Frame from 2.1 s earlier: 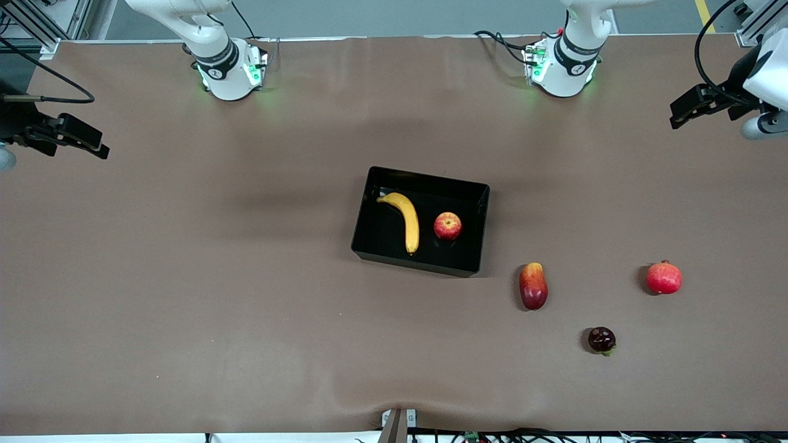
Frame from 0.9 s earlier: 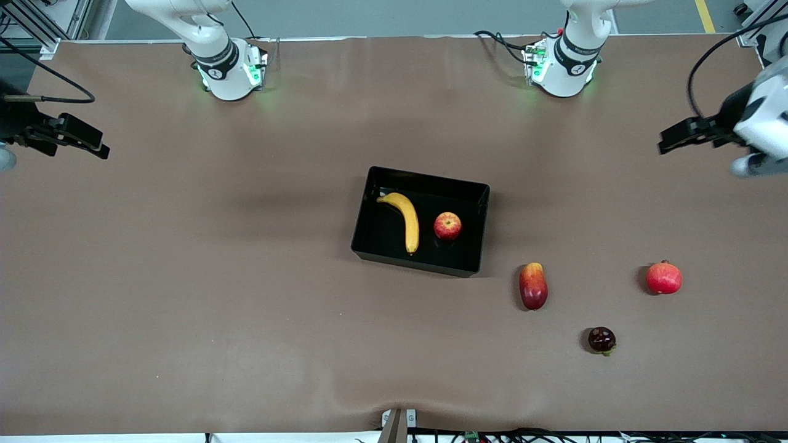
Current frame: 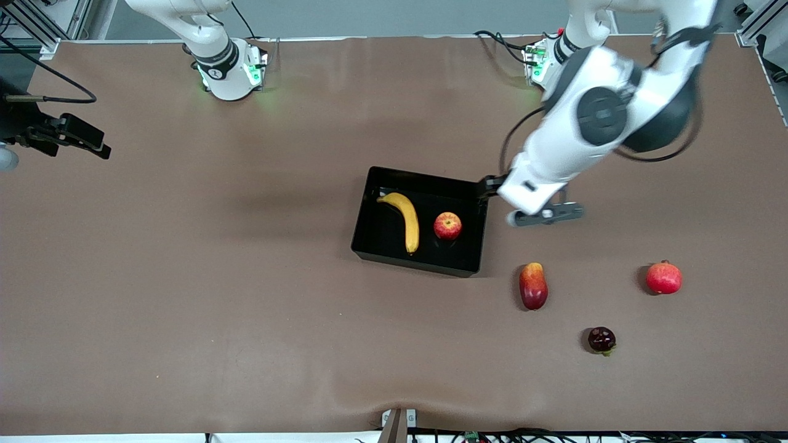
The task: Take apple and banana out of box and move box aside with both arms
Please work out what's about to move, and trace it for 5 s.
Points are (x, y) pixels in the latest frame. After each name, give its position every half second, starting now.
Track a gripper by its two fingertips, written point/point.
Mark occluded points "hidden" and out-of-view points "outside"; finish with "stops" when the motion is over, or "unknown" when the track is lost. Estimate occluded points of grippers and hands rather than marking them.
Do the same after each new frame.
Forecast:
red-yellow apple: (448, 225) (448, 225) hidden hidden hidden hidden (540, 231) (608, 227) (662, 218) (696, 209) (692, 208)
robot's left gripper: (487, 196)/(527, 191) (446, 211)/(481, 201) (433, 226)/(463, 210) (432, 232)/(459, 215) (436, 234)/(457, 219) (457, 231)/(481, 214) (522, 235)/(550, 220) (588, 227)/(620, 215) (656, 217)/(689, 209) (681, 208)/(714, 202) (673, 205)/(705, 200)

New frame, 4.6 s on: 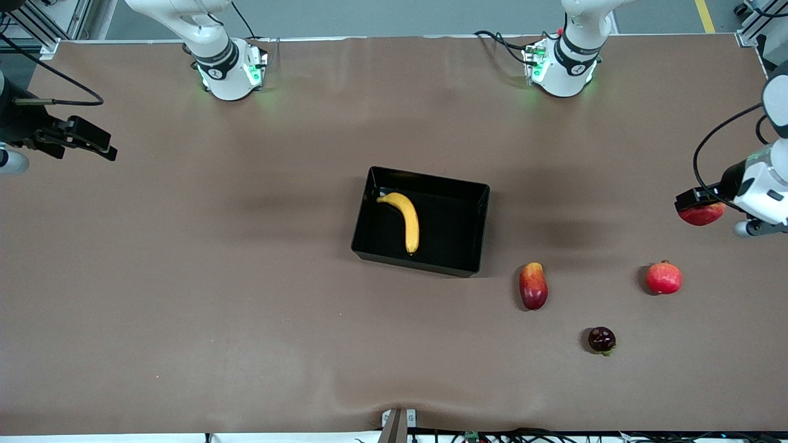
red-yellow apple: (701, 208) (691, 208) (662, 222) (638, 245) (622, 264) (612, 276) stops
robot's left gripper: (679, 207)/(712, 201) (671, 207)/(702, 201) (643, 219)/(672, 215) (622, 242)/(648, 239) (602, 265)/(628, 266) (598, 274)/(628, 275) (606, 273)/(644, 277) (562, 245)/(603, 247) (449, 217)/(486, 223) (407, 217)/(439, 222) (403, 220)/(432, 222)
robot's right gripper: (65, 154)/(113, 156) (65, 154)/(113, 156) (65, 154)/(113, 156) (65, 154)/(113, 156) (56, 153)/(105, 155) (54, 150)/(104, 152) (42, 173)/(92, 176) (42, 174)/(92, 178) (52, 163)/(100, 167) (52, 157)/(101, 161) (53, 156)/(102, 160)

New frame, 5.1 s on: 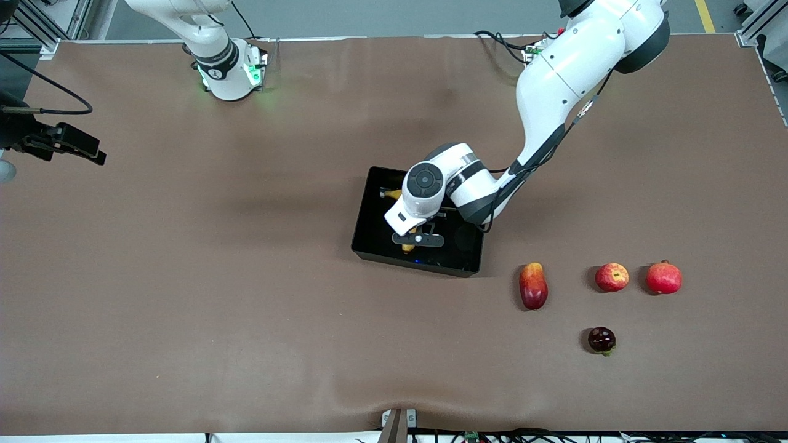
yellow banana: (405, 218) (405, 218) (421, 221) (504, 223) (568, 232) (615, 230) (630, 226) (623, 229) (616, 232) stops
black box: (421, 221) (421, 221) (421, 221) (421, 221) (421, 221) (421, 221) (421, 221) (421, 221) (402, 227) (357, 240) (311, 252)
robot's left gripper: (405, 221)/(430, 223) (406, 223)/(419, 223) (422, 228)/(437, 227) (502, 232)/(518, 231) (570, 241)/(585, 240) (610, 238)/(623, 236) (631, 231)/(643, 226) (622, 236)/(632, 229) (617, 242)/(634, 232) (643, 244)/(675, 229) (695, 235)/(736, 217)
robot's right gripper: (53, 156)/(102, 160) (53, 156)/(102, 160) (53, 156)/(102, 160) (54, 157)/(103, 160) (128, 196)/(175, 193) (241, 247)/(279, 238) (301, 232)/(338, 224) (331, 221)/(365, 218) (348, 213)/(377, 212) (363, 219)/(367, 219) (304, 240)/(306, 241)

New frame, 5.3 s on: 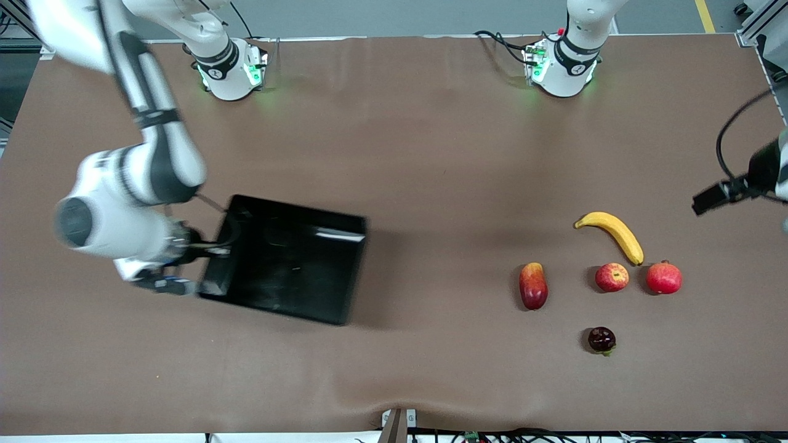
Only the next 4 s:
black box: (286, 260) (191, 251) (166, 242) (166, 252) stops
robot's left gripper: (698, 209)/(747, 194) (702, 162)/(760, 154) (661, 131)/(717, 126) (672, 120)/(729, 114) (669, 119)/(723, 115) stops
robot's right gripper: (223, 254)/(224, 254) (136, 251)/(137, 251) (111, 246)/(112, 246) (111, 253)/(112, 253) (101, 255)/(119, 256) (82, 258)/(121, 257) (68, 204)/(112, 206) (54, 159)/(99, 166) (64, 153)/(109, 158)

